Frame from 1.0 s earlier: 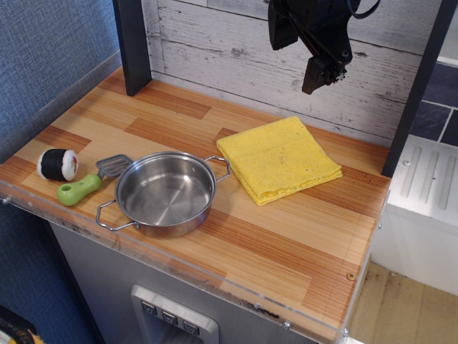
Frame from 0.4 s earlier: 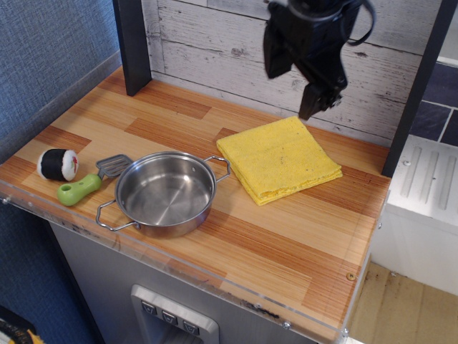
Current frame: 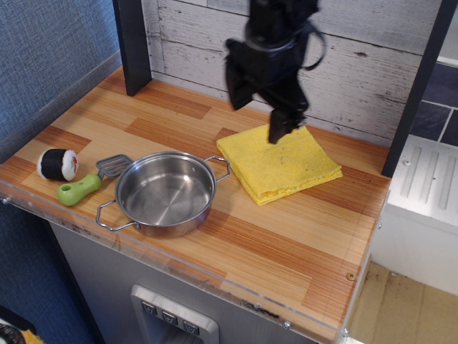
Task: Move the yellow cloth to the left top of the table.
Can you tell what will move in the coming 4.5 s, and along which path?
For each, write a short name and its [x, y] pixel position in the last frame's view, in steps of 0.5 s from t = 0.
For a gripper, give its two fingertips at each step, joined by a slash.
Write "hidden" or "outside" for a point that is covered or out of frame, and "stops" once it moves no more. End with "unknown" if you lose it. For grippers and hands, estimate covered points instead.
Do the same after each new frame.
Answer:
yellow cloth: [278, 159] [278, 159] [276, 159] [272, 157] [250, 152] [223, 146] [193, 136] [162, 126] [146, 120] [146, 119]
black robot gripper: [236, 108]/[273, 142] [250, 134]/[288, 166] [255, 147]/[292, 177] [253, 154]/[290, 181] [232, 150]/[268, 175] [205, 144]/[241, 165] [176, 133]/[212, 153] [147, 123]/[183, 141] [125, 98]/[165, 118] [132, 57]/[176, 82]

